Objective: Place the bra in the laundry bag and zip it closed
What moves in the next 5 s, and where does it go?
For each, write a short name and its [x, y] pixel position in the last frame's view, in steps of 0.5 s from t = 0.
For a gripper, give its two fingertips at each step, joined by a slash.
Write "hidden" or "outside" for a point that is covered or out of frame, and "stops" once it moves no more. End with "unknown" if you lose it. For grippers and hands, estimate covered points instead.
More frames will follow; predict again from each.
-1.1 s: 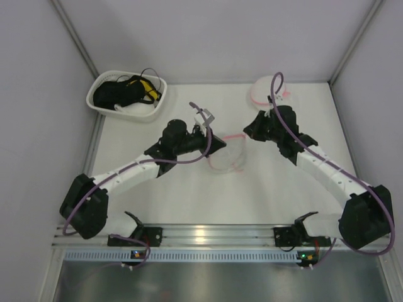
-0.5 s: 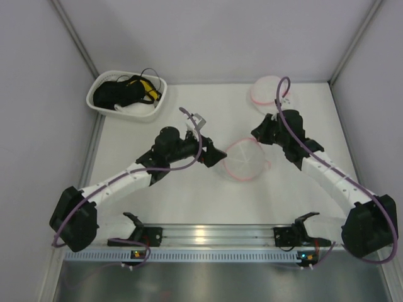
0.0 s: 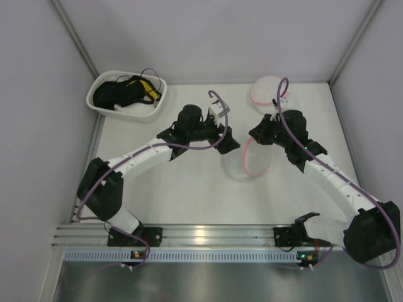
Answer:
white mesh laundry bag with pink trim: [246, 160] [248, 160] [254, 159] [249, 155] [241, 157] [235, 155] [223, 120] [215, 110] [213, 114] [232, 113] [276, 119]
robot's left gripper: [229, 131]/[240, 145] [241, 143]/[252, 155] [245, 141]/[259, 150] [254, 148]/[254, 148] [237, 152]/[237, 152] [229, 152]/[229, 152] [217, 118]/[217, 118] [199, 104]/[199, 104] [207, 108]/[207, 108] [217, 108]/[217, 108] [269, 111]/[269, 111]
robot's right gripper: [250, 131]/[250, 131] [255, 131]/[255, 131] [256, 131]/[256, 131] [256, 130]/[256, 130] [261, 131]/[261, 131] [260, 136]/[260, 136] [260, 113]/[279, 118] [236, 116]/[248, 122] [227, 116]/[233, 122] [243, 111]/[243, 111] [308, 112]/[308, 112]

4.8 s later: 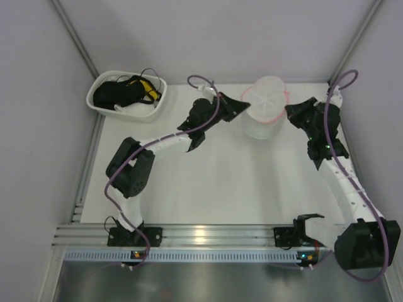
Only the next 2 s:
white mesh laundry bag with pink trim: [264, 113] [298, 130] stops
robot's left gripper: [250, 104]/[250, 104] [286, 124]/[286, 124] [262, 120]/[277, 118] [175, 118]/[194, 118] [153, 152]/[173, 151]
robot's right gripper: [288, 106]/[288, 106] [318, 125]/[318, 125] [319, 93]/[338, 104] [275, 118]/[296, 119] [271, 137]/[290, 137]

